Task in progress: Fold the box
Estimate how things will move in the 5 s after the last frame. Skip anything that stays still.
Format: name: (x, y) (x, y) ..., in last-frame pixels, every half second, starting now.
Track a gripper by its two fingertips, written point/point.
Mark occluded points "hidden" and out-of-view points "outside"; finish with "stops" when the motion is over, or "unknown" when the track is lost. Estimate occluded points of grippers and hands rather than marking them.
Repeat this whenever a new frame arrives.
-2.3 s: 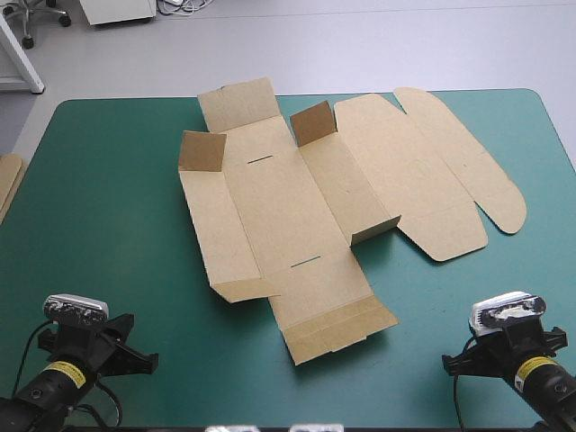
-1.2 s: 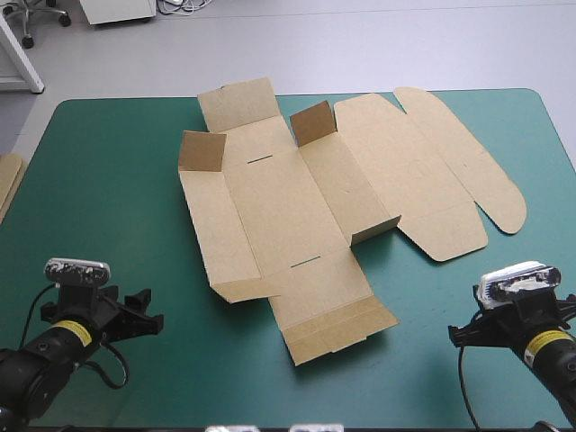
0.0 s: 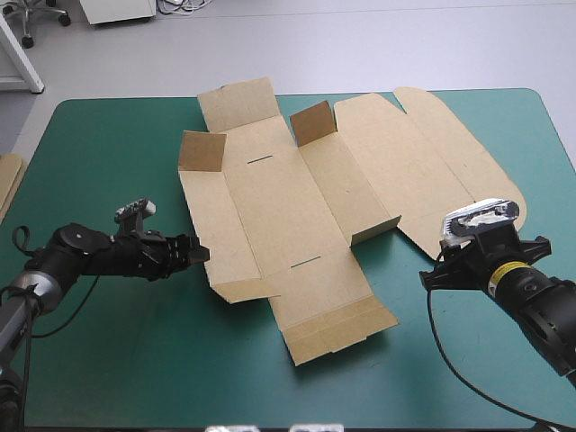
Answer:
brown cardboard box: (331, 205) (334, 209) (337, 213) (317, 242) (294, 273) (276, 271) (265, 237) (289, 221) (293, 221) (303, 229) (310, 235)
left gripper: (209, 254)/(208, 263) (216, 254)/(214, 261) (223, 254)/(221, 259) (200, 240)/(197, 244) (186, 224)/(181, 223) (181, 192)/(178, 188) (198, 130)/(196, 125) (229, 126)/(227, 121) (232, 135)/(231, 126) (243, 152)/(242, 143) (252, 156)/(251, 147)
right gripper: (453, 251)/(481, 243) (453, 251)/(481, 243) (453, 251)/(481, 243) (452, 248)/(480, 240) (451, 247)/(480, 239) (450, 241)/(480, 233) (450, 239)/(480, 230) (451, 238)/(481, 230) (460, 239)/(489, 232) (477, 230)/(510, 226) (490, 157)/(521, 154)

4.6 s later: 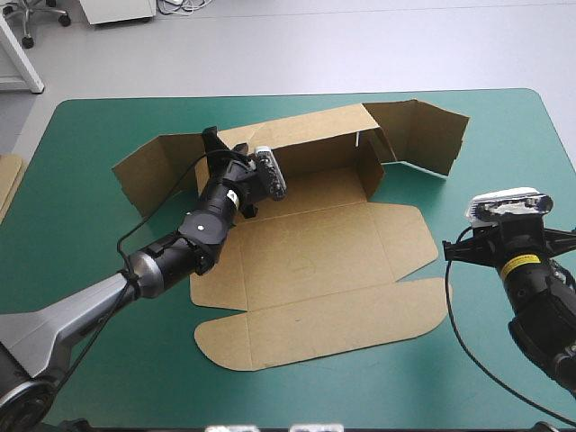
left gripper: (245, 154)/(244, 145) (253, 156)/(252, 147) (253, 156)/(252, 147) (253, 156)/(253, 147) stops
right gripper: (480, 229)/(513, 225) (490, 149)/(520, 146) (472, 110)/(488, 108) (444, 117)/(455, 115) (421, 124)/(428, 123) (412, 140)/(419, 141) (403, 167)/(408, 178) (390, 185)/(403, 183) (380, 185)/(402, 166) (372, 179)/(397, 160) (364, 174)/(391, 155)

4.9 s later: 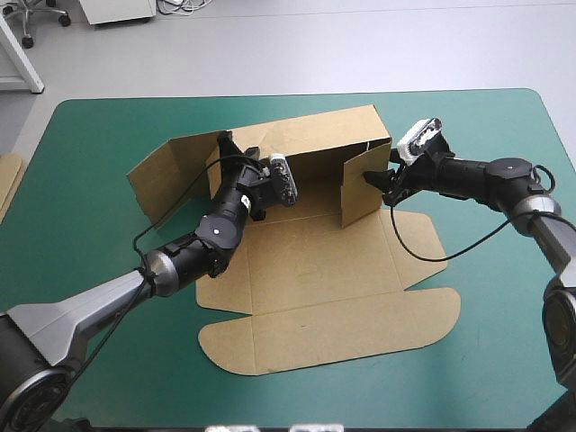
brown cardboard box: (305, 239) (305, 239) (309, 242) (315, 245) (320, 249) (321, 250) (321, 250) (321, 250) (321, 252) (327, 265) (343, 260)
left gripper: (257, 157)/(256, 148) (258, 154)/(257, 145) (268, 165)/(269, 145) (279, 178)/(282, 146) (290, 191)/(295, 147) (199, 163)/(218, 130) (92, 130)/(127, 112) (36, 112)/(79, 102) outside (0, 140)/(12, 144) (2, 140)/(20, 138)
right gripper: (364, 175)/(391, 156) (364, 169)/(391, 151) (365, 165)/(390, 149) (367, 162)/(388, 148) (370, 159)/(386, 147) (371, 159)/(386, 148) (372, 160)/(387, 150) (373, 160)/(387, 151) (375, 161)/(388, 152) (384, 168)/(396, 161) (405, 158)/(416, 153)

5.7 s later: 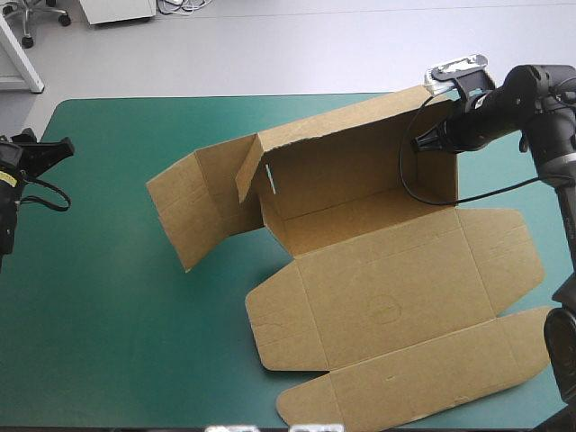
brown cardboard box: (364, 254) (354, 265) (349, 272) (349, 274) (349, 274) (347, 273) (347, 265) stops
left gripper: (4, 140)/(31, 131) (8, 140)/(35, 131) (12, 139)/(39, 131) (15, 139)/(42, 131) (15, 139)/(42, 131) (15, 139)/(42, 131) (22, 138)/(47, 131) (36, 136)/(60, 131) (41, 136)/(65, 131) stops
right gripper: (431, 147)/(442, 142) (421, 159)/(433, 154) (411, 168)/(429, 163) (410, 182)/(434, 176) (412, 210)/(433, 205) (408, 209)/(423, 203) (409, 190)/(421, 187) (406, 185)/(417, 182) (404, 185)/(422, 179) (398, 163)/(421, 158) (394, 174)/(418, 169)

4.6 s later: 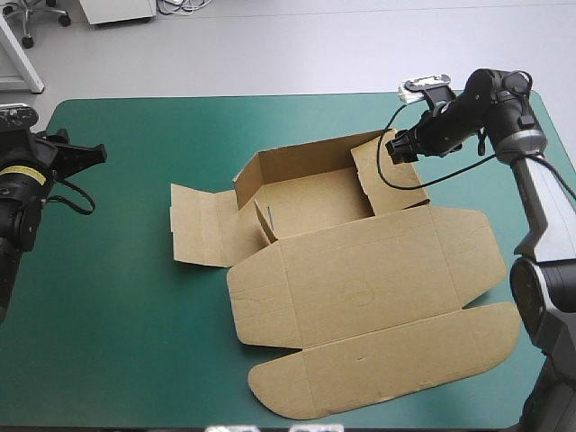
brown cardboard box: (349, 268) (349, 268) (350, 269) (351, 269) (354, 223) (352, 176) (343, 169) (343, 176) (347, 175) (360, 178) (377, 186)
left gripper: (41, 136)/(65, 131) (42, 138)/(66, 133) (43, 138)/(66, 134) (43, 138)/(66, 135) (48, 139)/(71, 136) (88, 160)/(99, 159) (139, 170)/(142, 173) (165, 164)/(166, 168) (181, 155)/(182, 159) (203, 138)/(204, 143) (227, 118)/(227, 124)
right gripper: (397, 159)/(420, 155) (393, 176)/(418, 171) (394, 176)/(414, 172) (396, 176)/(410, 172) (411, 137)/(421, 134) (433, 85)/(442, 83) (442, 73)/(451, 71) (445, 70)/(454, 68) (447, 71)/(456, 69) (448, 76)/(457, 75) (447, 86)/(456, 84)

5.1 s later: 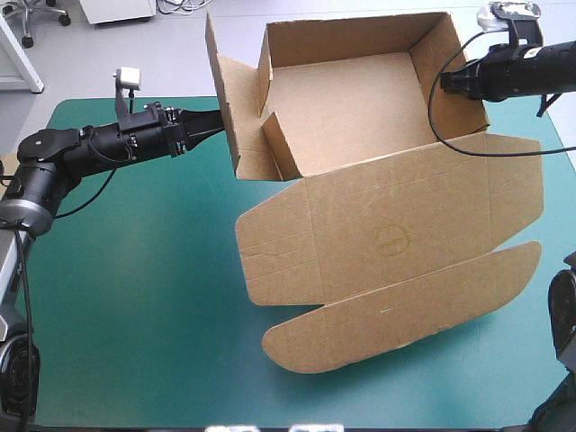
brown cardboard box: (380, 187) (378, 190) (376, 193) (371, 198) (362, 206) (346, 211) (331, 215) (316, 215) (291, 224) (297, 229) (296, 233)
left gripper: (230, 115)/(230, 121) (238, 113)/(238, 120) (245, 111)/(246, 118) (253, 113)/(254, 120) (259, 122)/(259, 129) (253, 131)/(253, 139) (247, 141)/(246, 148) (239, 142)/(228, 149) (228, 148)/(214, 150) (227, 151)/(217, 152) (229, 154)/(220, 155)
right gripper: (446, 87)/(455, 85) (440, 89)/(449, 88) (434, 91)/(443, 90) (424, 95)/(433, 93) (409, 101)/(418, 99) (393, 107)/(403, 105) (377, 113)/(387, 111) (371, 116)/(381, 114) (357, 132)/(366, 131) (362, 140)/(371, 139) (362, 147)/(371, 146)

